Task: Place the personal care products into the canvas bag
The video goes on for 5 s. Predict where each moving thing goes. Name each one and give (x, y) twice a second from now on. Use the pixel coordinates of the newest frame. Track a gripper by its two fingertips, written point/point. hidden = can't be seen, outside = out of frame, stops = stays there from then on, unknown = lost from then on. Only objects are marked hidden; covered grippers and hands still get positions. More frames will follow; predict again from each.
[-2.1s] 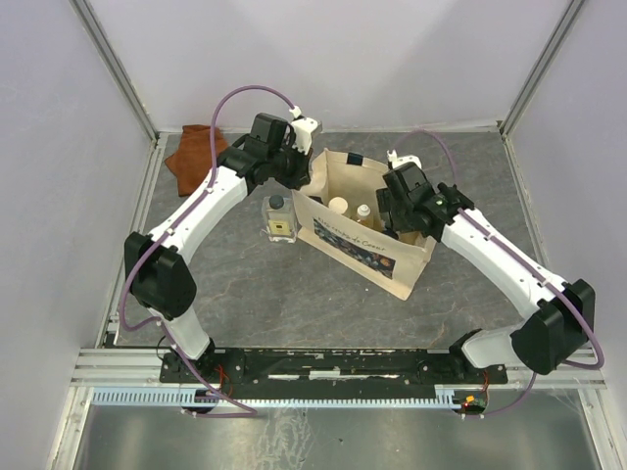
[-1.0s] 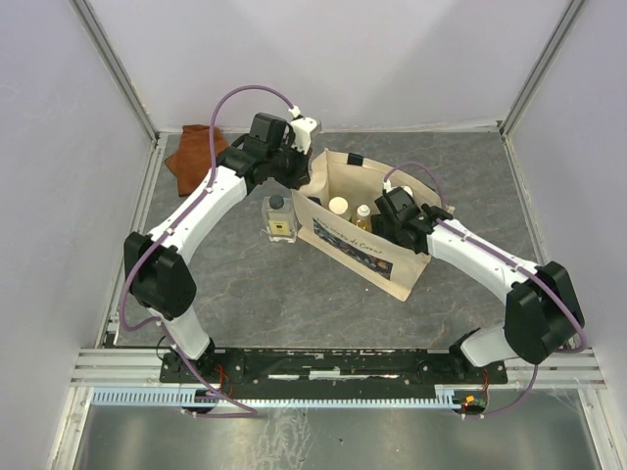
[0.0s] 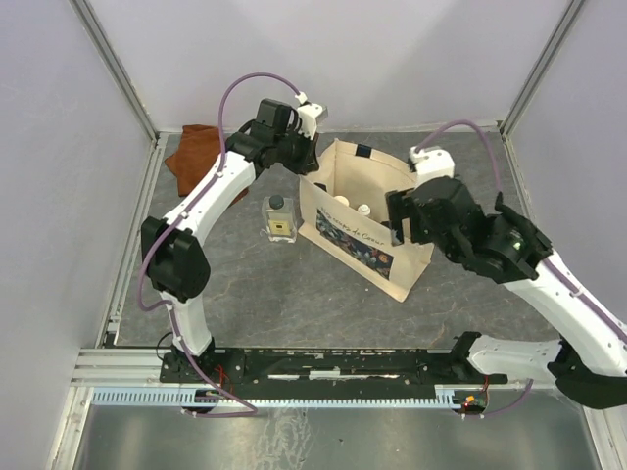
clear square bottle with black cap: (279, 218) (279, 218) (279, 218) (279, 218) (279, 218) (279, 218) (275, 223) (276, 226) (276, 226) (305, 252) (336, 228)
robot's left gripper: (318, 168)/(318, 168) (317, 160)/(317, 160) (309, 157)/(309, 157) (305, 157)/(305, 157) stops
robot's right gripper: (391, 221)/(430, 210) (311, 250)/(341, 230) (287, 251)/(312, 226) (286, 235)/(308, 212) (271, 232)/(290, 208) (270, 228)/(285, 209) (272, 236)/(285, 219) (264, 233)/(282, 211) (264, 227)/(275, 214) (291, 249)/(303, 236) (324, 217)/(342, 206)

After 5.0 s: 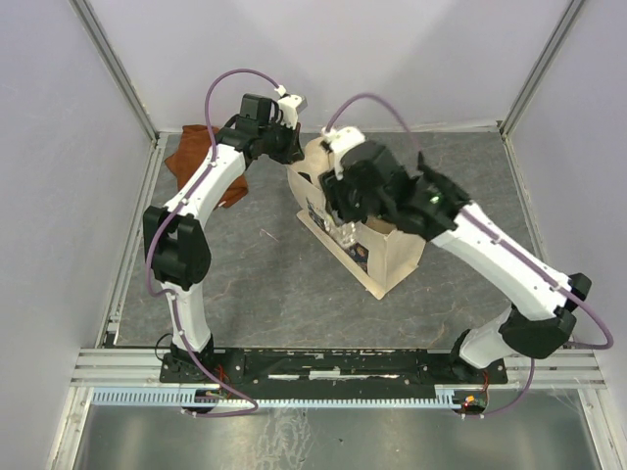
clear square bottle with black cap: (339, 224) (374, 190) (387, 207) (402, 213) (402, 227) hidden hidden hidden hidden hidden hidden
robot's left gripper: (302, 156)/(302, 156) (302, 157)/(302, 157) (301, 157)/(301, 157) (301, 157)/(301, 157) (302, 159)/(302, 159) (302, 158)/(302, 158) (302, 158)/(302, 158) (301, 157)/(301, 157) (287, 149)/(308, 158) (279, 128)/(306, 135) (216, 154)/(250, 154)
robot's right gripper: (329, 206)/(348, 196) (364, 167)/(385, 160) (372, 186)/(390, 179) (394, 206)/(411, 200) (391, 221)/(408, 214) (389, 234)/(404, 227) (388, 239)/(404, 232) (386, 221)/(415, 210) (395, 184)/(430, 173) (403, 189)/(440, 182) (436, 206)/(476, 206)

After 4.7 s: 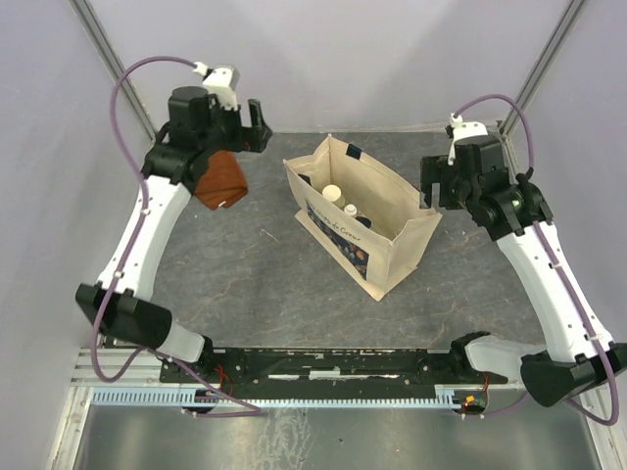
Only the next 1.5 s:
robot's left gripper: (238, 128)/(271, 132) (202, 184)/(236, 179) (189, 190)/(224, 180) (183, 193)/(218, 182)
robot's right gripper: (424, 193)/(465, 190) (444, 221)/(485, 224) (453, 232)/(495, 235) (463, 232)/(507, 236)

